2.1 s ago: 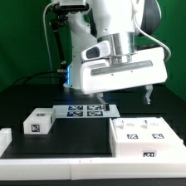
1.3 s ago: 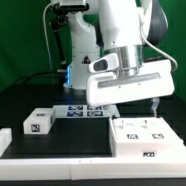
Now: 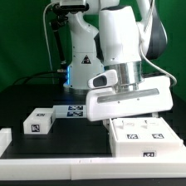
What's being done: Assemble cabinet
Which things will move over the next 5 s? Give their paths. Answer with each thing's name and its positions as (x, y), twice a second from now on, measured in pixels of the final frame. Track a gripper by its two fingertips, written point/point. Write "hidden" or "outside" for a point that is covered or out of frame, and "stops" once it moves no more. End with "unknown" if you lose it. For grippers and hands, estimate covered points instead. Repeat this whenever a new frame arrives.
white cabinet body with two doors: (143, 139) (141, 139) (139, 137) (137, 134) (137, 130) (137, 125) (138, 123) (138, 122) (139, 123) (140, 124) (142, 126)
robot gripper: (112, 135)/(152, 130) (127, 133)/(138, 132) (125, 129)/(135, 127) (124, 121)/(134, 120) (125, 108)/(135, 107) (127, 95)/(136, 94) (129, 87)/(138, 86) (130, 84)/(140, 83) (131, 83)/(142, 81) (131, 83)/(145, 80) (131, 82)/(148, 79)

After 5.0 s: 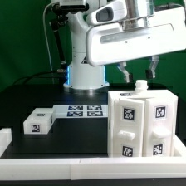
white rectangular cabinet top: (40, 121) (40, 121) (40, 121) (40, 121) (40, 121) (40, 121) (39, 121) (52, 108) (69, 92) (91, 81) (104, 78)
robot gripper: (131, 82)/(148, 79) (76, 97)/(113, 93) (52, 102)/(90, 97) (36, 105)/(73, 101) (24, 110)/(60, 107) (22, 117)/(58, 114) (23, 122)/(54, 121) (38, 110)/(65, 108) (54, 94)/(81, 91) (76, 83)/(106, 80) (88, 81)/(119, 78)

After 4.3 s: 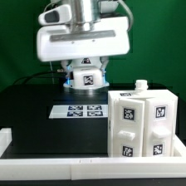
white cabinet body with two doors: (142, 126) (142, 126) (142, 126) (142, 126) (142, 126) (142, 126) (142, 126) (143, 126) (143, 126) (145, 126) (146, 126)
white rectangular cabinet top: (86, 77) (98, 86) (114, 67) (129, 63) (140, 68) (144, 74) (144, 81) (144, 82) stops
robot gripper: (72, 79)/(101, 76) (82, 88)/(112, 85) (97, 71)/(129, 67) (112, 68)/(144, 63) (122, 74)/(154, 69) (126, 80)/(159, 76) (126, 86)/(159, 82) (127, 88)/(159, 83) (127, 89)/(160, 84) (126, 87)/(162, 83) (129, 86)/(159, 86)

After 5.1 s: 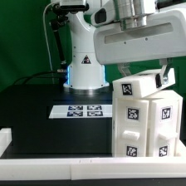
robot gripper: (130, 86)/(158, 87) (134, 84)/(155, 88) (143, 83)/(150, 88) (148, 82)/(147, 89) (151, 75)/(146, 82) (154, 61)/(152, 64) (150, 62)/(160, 59) (142, 66)/(174, 58) (135, 68)/(179, 57) (134, 68)/(175, 59) (142, 71)/(166, 63)

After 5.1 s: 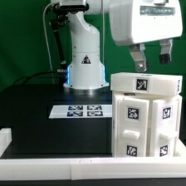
robot gripper: (143, 71)/(164, 64) (142, 83)/(157, 75) (143, 84)/(153, 78) (138, 85)/(157, 77) (132, 84)/(161, 77) (129, 84)/(164, 78) (129, 82)/(161, 79) (133, 81)/(157, 81) (139, 79)/(150, 83) (143, 78)/(147, 82) (145, 77)/(146, 81)

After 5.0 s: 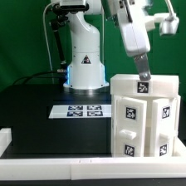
robot gripper: (145, 77)/(146, 81) (148, 64)/(153, 65) (142, 67)/(170, 64) (138, 69)/(173, 63) (133, 70)/(175, 62) (134, 72)/(172, 63) (140, 76)/(163, 67) (142, 84)/(153, 74) (142, 88)/(152, 79) (141, 87)/(152, 79) (136, 86)/(158, 79)

